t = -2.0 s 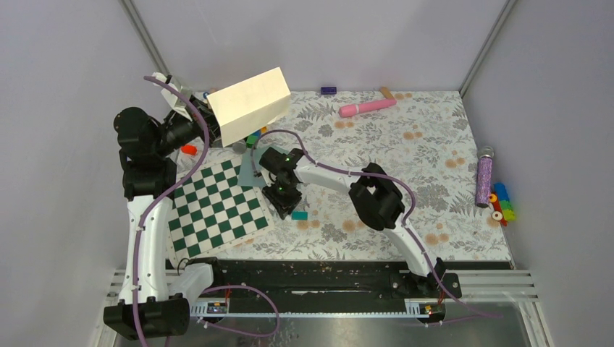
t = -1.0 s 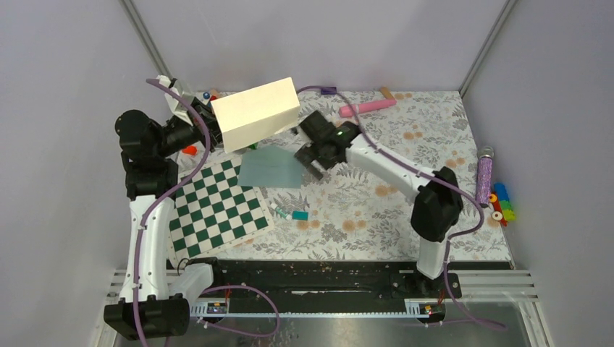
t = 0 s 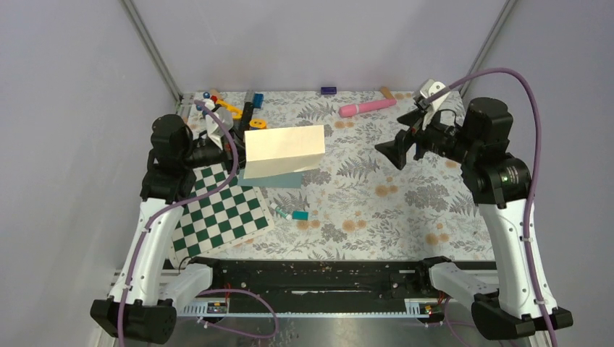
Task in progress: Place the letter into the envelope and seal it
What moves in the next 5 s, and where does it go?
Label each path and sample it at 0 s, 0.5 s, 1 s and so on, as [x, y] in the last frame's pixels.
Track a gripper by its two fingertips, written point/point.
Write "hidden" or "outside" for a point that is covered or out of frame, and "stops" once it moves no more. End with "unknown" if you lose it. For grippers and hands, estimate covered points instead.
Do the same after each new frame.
cream folded paper letter: [284, 151] [294, 159] [304, 182] [307, 192] [307, 195] [309, 197] [315, 193] stops
robot's left gripper: [271, 152]/[271, 152] [283, 160]/[283, 160] [293, 183]/[293, 183] [298, 192]/[298, 192] [299, 193]/[299, 193] [298, 195]/[297, 198] [263, 152]/[272, 184] [302, 154]/[300, 190] [326, 183]/[324, 192] [317, 179]/[316, 191] [313, 184]/[313, 186]
robot's right gripper: [375, 144]/[396, 119] [353, 166]/[362, 141] [348, 182]/[352, 155] [334, 196]/[333, 172] [329, 204]/[327, 189] [329, 200]/[329, 200] [332, 200]/[332, 200] stops

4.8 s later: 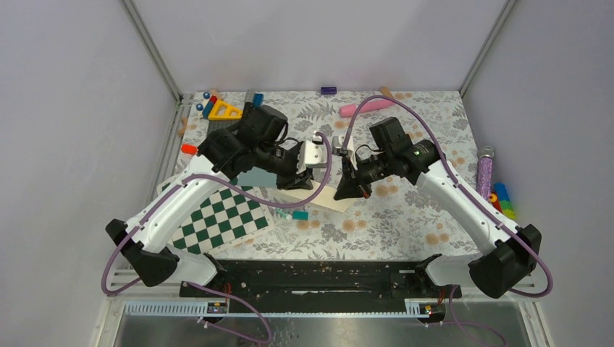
cream folded paper letter: [316, 193] [318, 192] [319, 190] [325, 192] [332, 196] [337, 197] [334, 196] [328, 195] [326, 198] [328, 200] [332, 179]
robot's left gripper: [314, 181]/[314, 188] [309, 180]/[309, 182] [301, 177]/[301, 177] [306, 185]/[306, 185] [309, 189]/[309, 189] [312, 188]/[312, 188] [306, 188]/[306, 188] [305, 187]/[305, 187] [306, 191]/[306, 191] [306, 191]/[306, 191] [303, 172]/[304, 203]
robot's right gripper: [334, 197]/[334, 197] [335, 196]/[335, 196] [335, 197]/[335, 195] [328, 195]/[330, 175] [319, 183]/[320, 177] [331, 190]/[331, 190] [357, 214]/[357, 212] [356, 218]/[358, 189] [332, 198]/[333, 183] [332, 195]/[332, 195] [333, 193]/[333, 193]

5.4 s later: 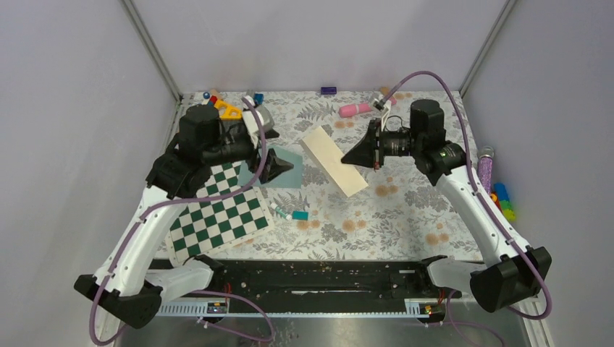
cream folded paper letter: [335, 161] [333, 145] [331, 146] [329, 144] [323, 144] [319, 142] [315, 142] [313, 146] [313, 150] [316, 152] [324, 150]
robot's left gripper: [280, 135]/[294, 164] [302, 140]/[309, 160] [311, 136]/[313, 155] [315, 148]/[315, 150] [312, 151]/[312, 151] [312, 150]/[312, 150] [311, 148]/[311, 148] [314, 151]/[314, 151] [315, 153]/[315, 153] [311, 147]/[316, 160] [300, 133]/[305, 155]
robot's right gripper: [341, 160]/[341, 160] [346, 142]/[346, 142] [348, 143]/[348, 143] [347, 143]/[347, 143] [345, 143]/[343, 139] [350, 141]/[359, 129] [335, 168]/[346, 146] [323, 178]/[335, 155] [327, 171]/[330, 165] [328, 171]/[328, 171] [337, 171]/[337, 171]

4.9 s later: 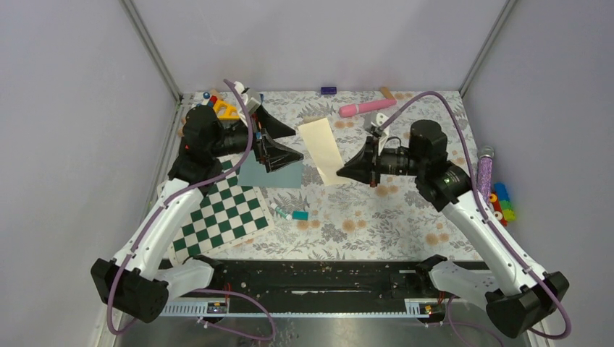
cream folded paper letter: [324, 151] [323, 147] [322, 149] [324, 155] [326, 164] [327, 170] [330, 177] [330, 179] stops
robot's left gripper: [297, 133]/[304, 155] [315, 147]/[314, 169] [319, 155]/[319, 160] [322, 163]/[322, 163] [323, 171]/[323, 171] [319, 154]/[321, 176] [335, 148]/[337, 168] [337, 158]/[337, 164] [336, 156]/[337, 159] [336, 149]/[336, 154] [337, 147]/[337, 158]
robot's right gripper: [337, 171]/[337, 171] [334, 168]/[334, 168] [333, 171]/[333, 171] [332, 173]/[332, 171] [329, 155]/[329, 153] [330, 156]/[330, 156] [331, 163]/[331, 163] [331, 164]/[331, 164] [331, 165]/[331, 165] stops

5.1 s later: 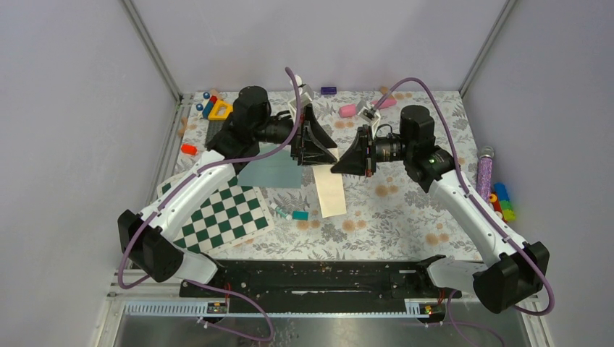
cream folded paper letter: [330, 183] [328, 184] [327, 183] [324, 176] [323, 168] [322, 157] [320, 163] [320, 174] [326, 182] [335, 184] [360, 180]
robot's left gripper: [338, 147]/[338, 159] [340, 152]/[340, 158] [339, 154]/[339, 154] [334, 142]/[334, 142] [328, 135]/[328, 135] [323, 123]/[323, 123] [319, 126]/[319, 126] [327, 153]/[327, 153] [334, 157]/[334, 157] [319, 134]/[324, 158] [268, 119]/[284, 139]
robot's right gripper: [331, 169]/[331, 169] [329, 171]/[329, 171] [330, 176]/[330, 173] [332, 184]/[332, 184] [336, 190]/[336, 190] [341, 203]/[340, 200] [349, 207]/[349, 195] [337, 181]/[342, 160] [329, 179]/[330, 177] [335, 181]/[335, 181] [364, 179]/[364, 179]

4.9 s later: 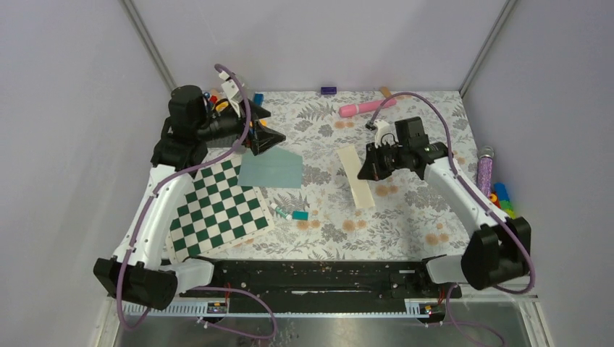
cream folded paper letter: [357, 177] [373, 191] [377, 189] [373, 189] [368, 190] [366, 189] [361, 189] [363, 195] stops
robot's left gripper: [272, 114]/[286, 135] [266, 133]/[282, 151] [272, 124]/[286, 142] [271, 121]/[283, 140] [270, 122]/[283, 141] [270, 121]/[283, 141] [270, 122]/[283, 140] [271, 122]/[284, 141] [269, 123]/[281, 143] [271, 131]/[277, 149] [269, 146]/[272, 155]
robot's right gripper: [359, 176]/[359, 176] [374, 189]/[376, 189] [384, 187]/[397, 187] [379, 176]/[395, 175] [369, 189]/[385, 184] [368, 192]/[379, 188] [365, 192]/[365, 192] [367, 195]/[373, 195] [377, 180]/[390, 178] stops

